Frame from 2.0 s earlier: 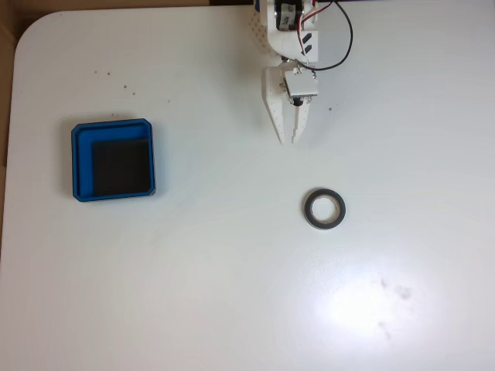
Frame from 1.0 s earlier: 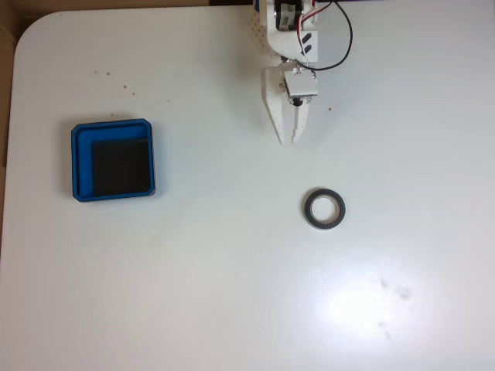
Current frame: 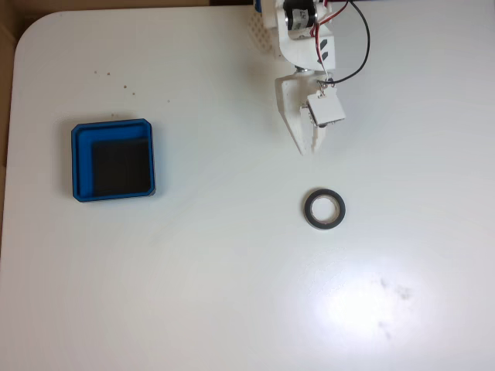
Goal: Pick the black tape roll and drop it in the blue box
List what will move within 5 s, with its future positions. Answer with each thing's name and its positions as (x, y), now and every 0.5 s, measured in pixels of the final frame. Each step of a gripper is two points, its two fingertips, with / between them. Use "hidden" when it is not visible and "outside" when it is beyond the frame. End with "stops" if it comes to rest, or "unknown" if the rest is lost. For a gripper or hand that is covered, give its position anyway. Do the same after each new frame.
gripper: (317, 156)/(317, 156) (325, 197)/(325, 197) (325, 208)/(322, 216) (315, 210)/(312, 219) (317, 223)/(313, 232) (315, 222)/(312, 232) (314, 221)/(310, 230) (314, 221)/(310, 230) (314, 221)/(310, 230) (314, 220)/(310, 230) (311, 210)/(308, 220)

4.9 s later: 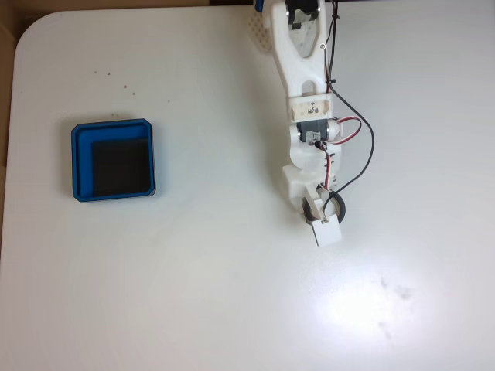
black tape roll: (324, 208) (315, 209) (307, 210) (253, 211) (146, 198) (103, 182) (102, 166) (106, 157) (109, 157) (113, 160) (116, 162)
gripper: (311, 210)/(308, 221) (312, 209)/(312, 209) (315, 214)/(315, 215) (241, 219)/(240, 219) (126, 192)/(125, 192) (89, 171)/(88, 171) (83, 157)/(82, 157) (96, 148)/(96, 148) (99, 149)/(98, 149) (91, 140)/(77, 139) (120, 98)/(107, 94)

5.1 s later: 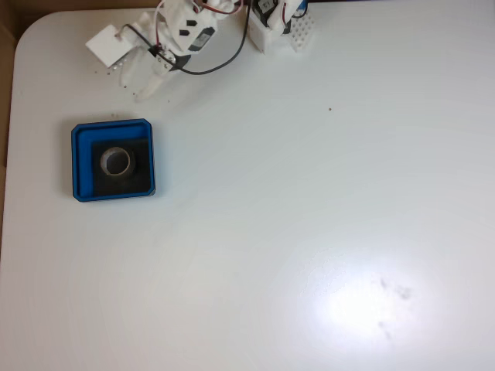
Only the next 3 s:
gripper: (127, 96)/(114, 91) (166, 99)/(156, 92) (232, 143)/(224, 141) (291, 152)/(285, 152) (293, 144)/(287, 141) (293, 141)/(292, 141) (293, 141)/(293, 141)

